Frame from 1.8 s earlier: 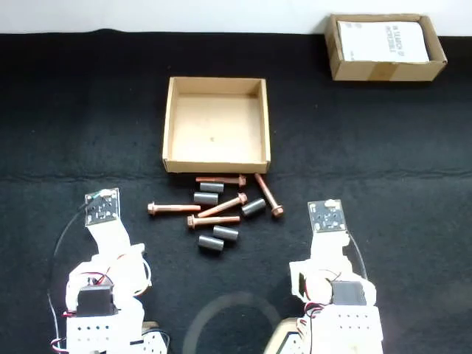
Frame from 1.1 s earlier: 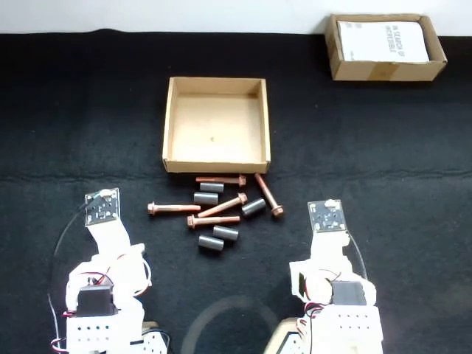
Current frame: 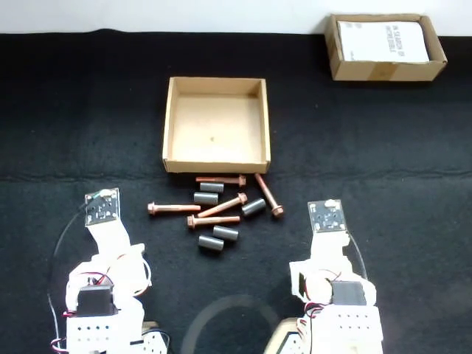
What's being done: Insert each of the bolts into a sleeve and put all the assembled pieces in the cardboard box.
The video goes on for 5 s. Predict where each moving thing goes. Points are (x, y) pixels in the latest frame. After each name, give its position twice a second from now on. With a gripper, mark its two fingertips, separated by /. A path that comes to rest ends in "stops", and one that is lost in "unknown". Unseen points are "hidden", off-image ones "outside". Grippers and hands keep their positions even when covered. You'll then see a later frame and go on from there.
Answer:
left gripper: (124, 259)/(119, 260) (124, 259)/(119, 260) (122, 249)/(118, 250) (108, 192)/(104, 193) (103, 232)/(98, 233) (100, 227)/(95, 228) (97, 222)/(93, 223) (106, 230)/(101, 231) (113, 237)/(109, 238) (105, 243)/(101, 245) (91, 253)/(87, 255)
right gripper: (316, 266)/(320, 265) (316, 266)/(320, 265) (316, 266)/(320, 265) (316, 266)/(320, 265) (316, 266)/(320, 265) (315, 266)/(319, 265) (314, 266)/(319, 265) (316, 263)/(320, 262) (318, 238)/(324, 237) (283, 229)/(290, 223) (224, 237)/(231, 224)

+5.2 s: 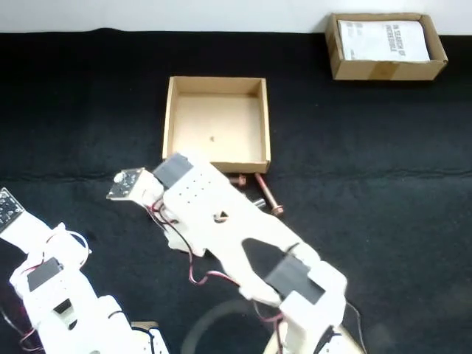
grey metal sleeve: hidden hidden hidden hidden hidden hidden hidden (315, 180) (412, 223) (441, 237) (437, 237)
left gripper: (85, 257)/(81, 260) (85, 257)/(81, 260) (85, 257)/(81, 260) (85, 257)/(81, 260) (87, 259)/(83, 262) (87, 259)/(84, 262) (90, 260)/(87, 263) (101, 256)/(97, 259) (117, 245)/(110, 246) (134, 242)/(124, 245) (148, 227)/(134, 236)
right gripper: (200, 240)/(208, 225) (203, 251)/(213, 232) (205, 247)/(215, 228) (209, 246)/(215, 232) (204, 248)/(209, 236) (204, 230)/(210, 218) (232, 189)/(241, 179) (306, 183)/(324, 179) (401, 216)/(422, 227) (432, 226)/(450, 245) (428, 226)/(445, 245)

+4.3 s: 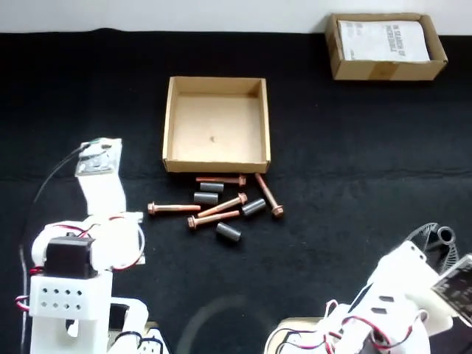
grey metal sleeve: (443, 237) (439, 237) (434, 236) (430, 236) (430, 236) (430, 236) (400, 226) (309, 212) (274, 202) (268, 198) (269, 195)
copper bolt: (174, 209) (174, 209) (174, 209) (174, 209) (172, 213) (169, 217) (158, 211) (148, 198) (166, 172) (218, 147) (252, 148)
grey metal sleeve: (229, 232) (229, 232) (229, 232) (229, 232) (228, 240) (228, 248) (226, 255) stops
copper bolt: (213, 218) (213, 218) (213, 218) (213, 218) (216, 224) (219, 230) stops
left gripper: (129, 249)/(120, 249) (143, 233)/(130, 240) (156, 217)/(140, 231) (170, 201)/(150, 222) (166, 203)/(152, 217) (163, 204)/(155, 211) (155, 195)/(147, 200) (151, 180)/(142, 182) (172, 164)/(158, 162) (226, 140)/(211, 136) (259, 141)/(244, 136)
right gripper: (434, 226)/(452, 246) (429, 226)/(447, 245) (425, 226)/(442, 245) (421, 226)/(437, 245) (421, 226)/(437, 245) (421, 226)/(437, 245) (390, 218)/(408, 232) (299, 211)/(318, 212) (264, 205)/(283, 199) (258, 199)/(276, 194) (261, 198)/(278, 190)

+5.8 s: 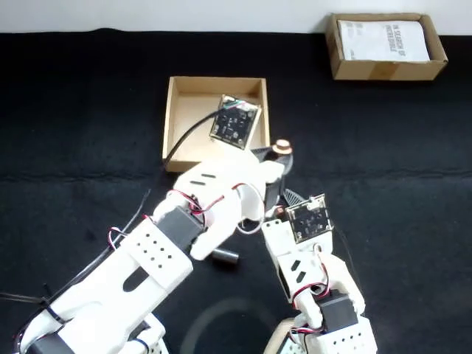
grey metal sleeve: hidden hidden hidden hidden hidden (286, 195) hidden hidden hidden hidden (294, 150)
copper bolt: (280, 159) (282, 160) (282, 159) (276, 156) (274, 155) (277, 166) (278, 178) (279, 186) (286, 178) (292, 170) (294, 148)
left gripper: (288, 153)/(275, 148) (291, 154)/(277, 148) (292, 152)/(278, 146) (285, 149)/(270, 144) (283, 148)/(268, 142) (282, 158)/(267, 153) (285, 173)/(270, 167) (276, 186)/(262, 178) (216, 185)/(205, 180) (156, 184)/(149, 181) (106, 181)/(101, 182)
right gripper: (265, 197)/(281, 189) (265, 197)/(281, 189) (265, 197)/(281, 189) (263, 197)/(279, 189) (263, 197)/(279, 188) (273, 196)/(290, 187) (273, 197)/(289, 189) (270, 196)/(288, 189) (276, 184)/(295, 180) (281, 171)/(302, 170) (274, 142)/(295, 141)

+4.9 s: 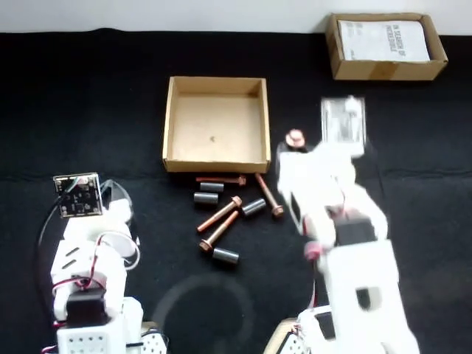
copper bolt: (294, 148) hidden hidden hidden hidden hidden hidden hidden (235, 153) stops
left gripper: (113, 181)/(108, 181) (80, 181)/(74, 182) (77, 195)/(72, 195) (76, 196)/(70, 196) (75, 196)/(69, 196) (75, 196)/(69, 196) (71, 197)/(65, 197) stops
right gripper: (282, 147)/(305, 147) (243, 122)/(256, 116) (235, 139)/(242, 128) (233, 155)/(239, 141) (232, 158)/(239, 141) (246, 197)/(252, 178) (251, 209)/(254, 190) (252, 206)/(255, 184) (250, 218)/(251, 195) (251, 210)/(251, 197) (268, 166)/(273, 153)

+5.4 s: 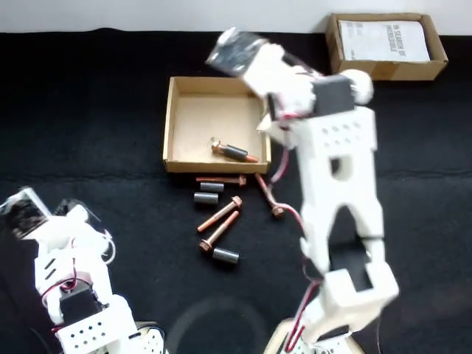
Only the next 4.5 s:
left gripper: (72, 199)/(66, 200) (100, 215)/(94, 217) (110, 219)/(104, 219) (161, 187)/(152, 184) (228, 201)/(229, 184) (262, 204)/(275, 186) (261, 200)/(277, 184) (267, 200)/(277, 192) (278, 192)/(284, 185) (292, 177)/(294, 168)
right gripper: (281, 131)/(291, 118) (381, 101)/(413, 97) outside outside outside outside outside outside outside outside

